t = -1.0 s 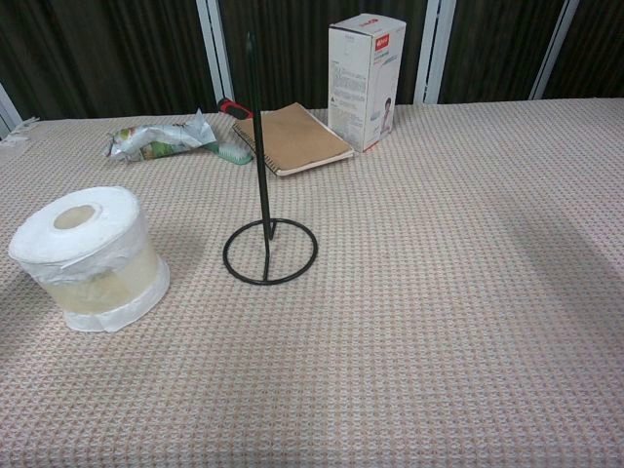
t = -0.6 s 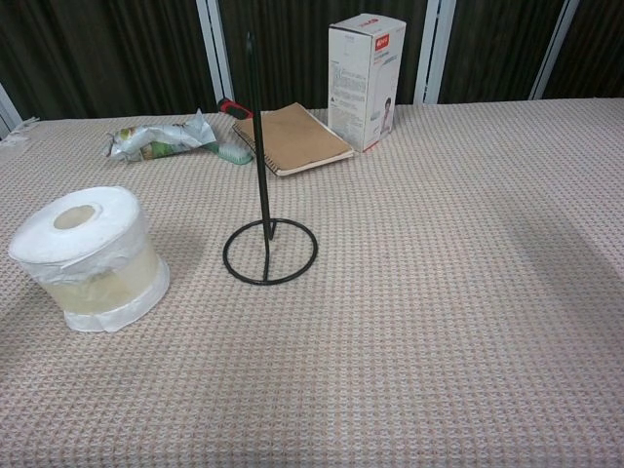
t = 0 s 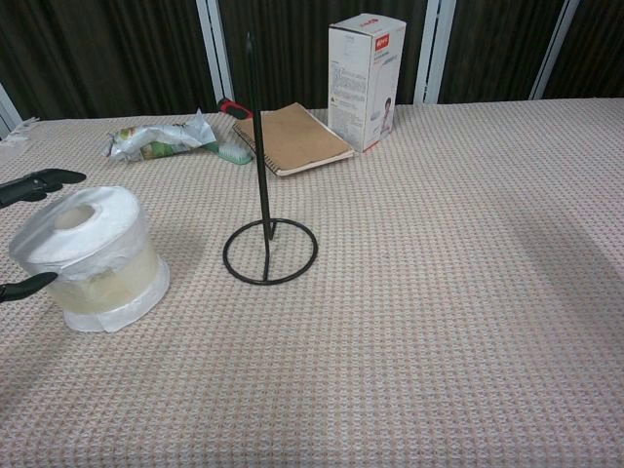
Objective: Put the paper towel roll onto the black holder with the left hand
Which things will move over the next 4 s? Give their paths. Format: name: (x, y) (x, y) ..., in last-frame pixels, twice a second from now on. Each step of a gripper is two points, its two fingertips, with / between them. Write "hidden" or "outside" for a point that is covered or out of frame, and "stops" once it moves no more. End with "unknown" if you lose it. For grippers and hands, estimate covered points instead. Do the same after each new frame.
white paper towel roll: (92, 259) (98, 258) (95, 240) (33, 56) (45, 0) (200, 0) (222, 0) (230, 34) (253, 165)
left gripper: (86, 176)/(58, 275) (105, 180)/(83, 269) (107, 173)/(87, 242) outside outside outside outside (229, 0)/(222, 0) (201, 0)/(196, 0)

